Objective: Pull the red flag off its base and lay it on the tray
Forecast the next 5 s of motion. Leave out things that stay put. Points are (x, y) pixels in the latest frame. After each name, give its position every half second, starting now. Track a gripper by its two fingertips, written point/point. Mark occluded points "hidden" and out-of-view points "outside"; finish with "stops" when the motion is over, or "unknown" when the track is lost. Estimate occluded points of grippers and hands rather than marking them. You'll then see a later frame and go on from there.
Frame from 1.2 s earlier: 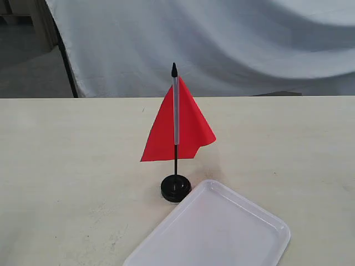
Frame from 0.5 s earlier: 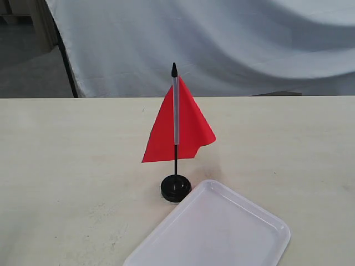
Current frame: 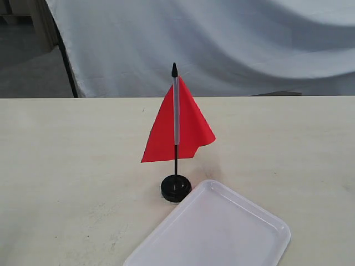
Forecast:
red flag on a pole: (177, 124) (177, 124) (177, 124) (179, 121) (180, 119) (183, 99) (182, 135) (179, 210) (180, 241) (182, 244) (182, 241)
robot's right gripper: outside (299, 104)/(299, 104) (197, 161)/(197, 161) (163, 159)/(204, 139) (169, 147)/(173, 145) (172, 120)/(174, 119) (238, 166)/(238, 163) (228, 223)/(227, 221) (231, 227)/(230, 225) (240, 238)/(228, 216) (256, 244)/(241, 202)

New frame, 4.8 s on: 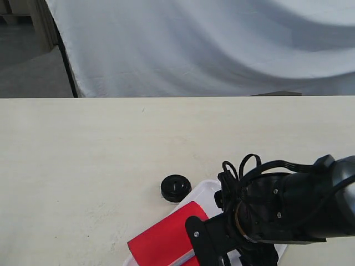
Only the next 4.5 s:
robot's right gripper: (246, 249)/(227, 206) (251, 203)/(251, 201) (263, 164)/(263, 164) outside outside outside outside outside outside outside

